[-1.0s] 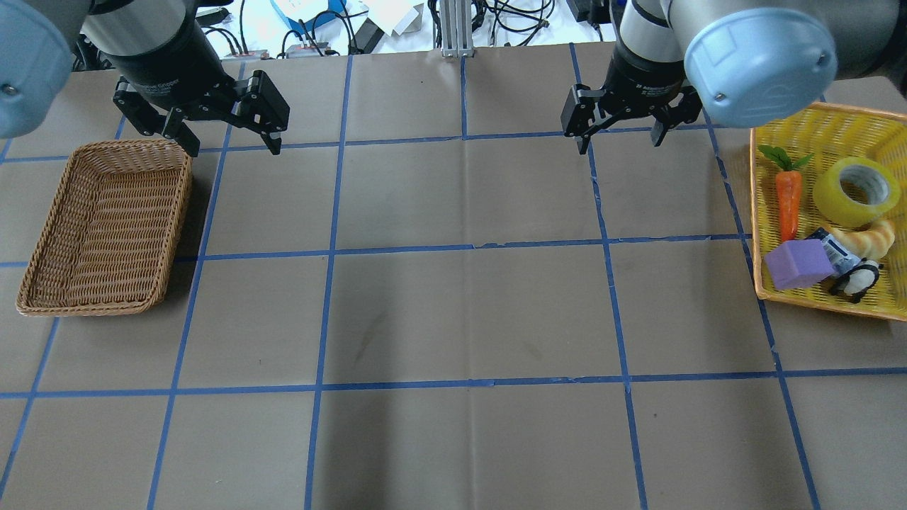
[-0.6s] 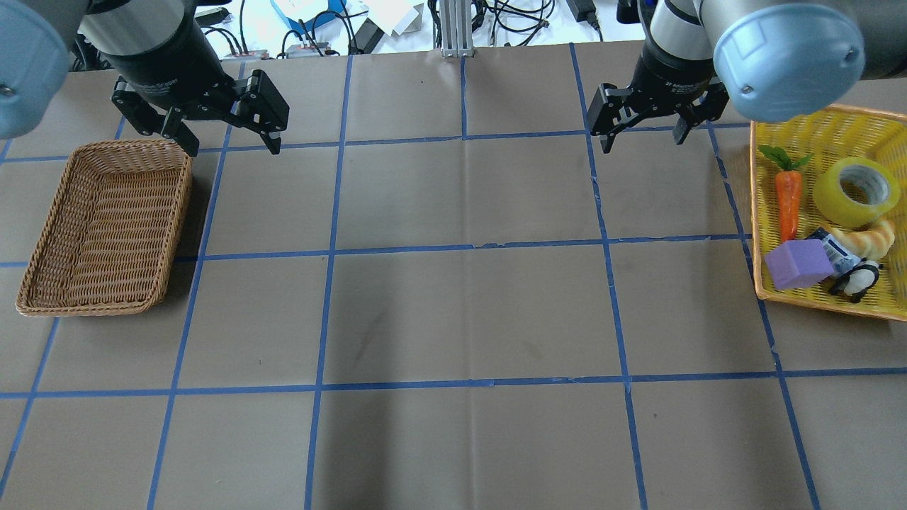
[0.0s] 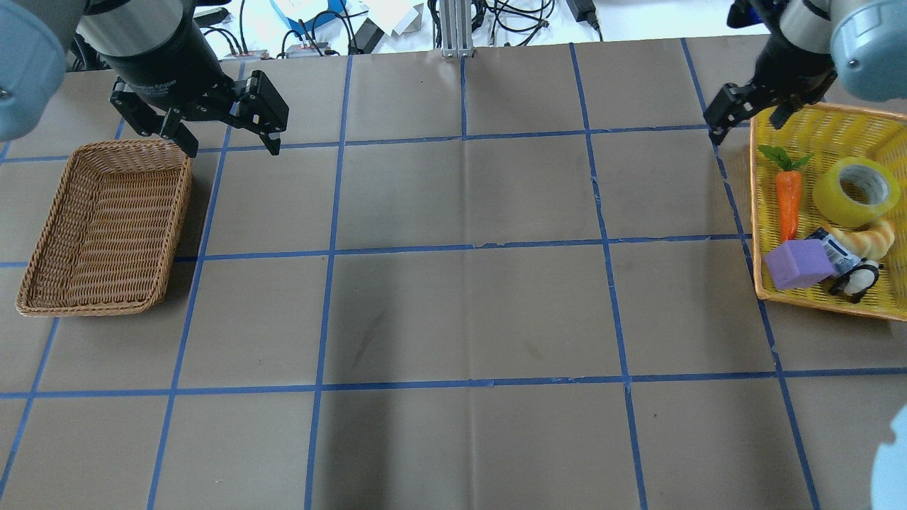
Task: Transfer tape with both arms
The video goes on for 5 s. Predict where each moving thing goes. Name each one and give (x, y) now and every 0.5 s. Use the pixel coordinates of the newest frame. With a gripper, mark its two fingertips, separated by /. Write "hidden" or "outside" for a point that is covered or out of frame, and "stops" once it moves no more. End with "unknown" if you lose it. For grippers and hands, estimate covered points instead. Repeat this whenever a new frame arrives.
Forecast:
yellow tape roll: (856, 193) (856, 193) (856, 193) (856, 192) (851, 184) (829, 162) (652, 185) (530, 252) (451, 296) stops
robot's left gripper: (199, 151)/(274, 148) (200, 151)/(275, 149) (200, 151)/(276, 149) (201, 151)/(276, 149) (200, 151)/(275, 149) (200, 151)/(275, 149) (199, 151)/(274, 149) (197, 151)/(273, 149) (198, 156)/(274, 154) (239, 210)/(306, 208) (333, 274)/(389, 270)
robot's right gripper: (717, 141)/(774, 126) (795, 162)/(839, 143) (814, 189)/(857, 172) (820, 199)/(856, 184) (834, 197)/(844, 192) (798, 166)/(808, 162) (614, 183)/(627, 180) (457, 252)/(470, 253) (435, 230)/(484, 235) (506, 156)/(570, 157) (577, 142)/(643, 134)

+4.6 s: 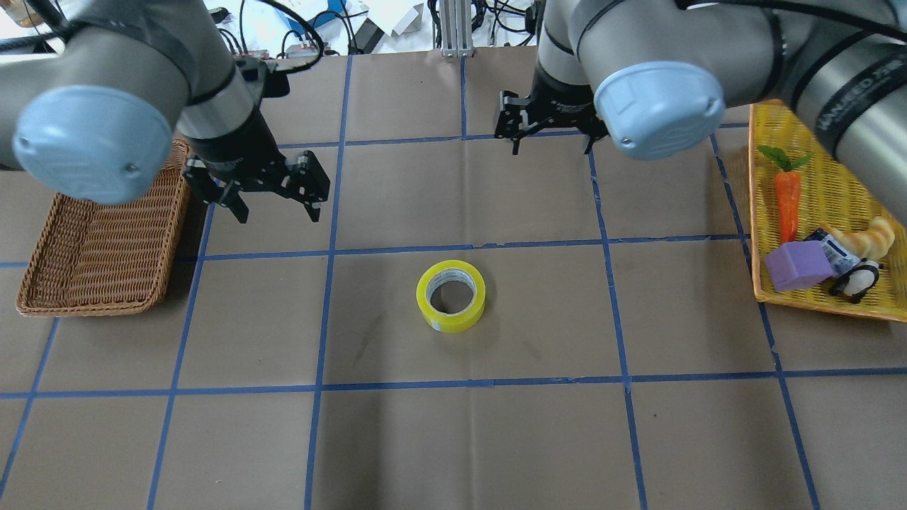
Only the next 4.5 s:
yellow tape roll: (451, 296) (451, 296) (451, 296) (427, 277) (359, 224) (254, 202) (122, 200) (111, 221) stops
robot's left gripper: (251, 218)/(316, 216) (342, 277)/(398, 274) (396, 291)/(445, 292) (415, 296)/(432, 297) (359, 235)/(371, 236) (202, 179)/(214, 181) (86, 184)/(95, 189) (75, 198)/(85, 204) (62, 185)/(98, 197) (141, 173)/(201, 173)
robot's right gripper: (518, 150)/(582, 150) (579, 143)/(645, 135) (579, 143)/(646, 133) (579, 146)/(644, 133) (580, 151)/(645, 138) (580, 152)/(645, 139) stops

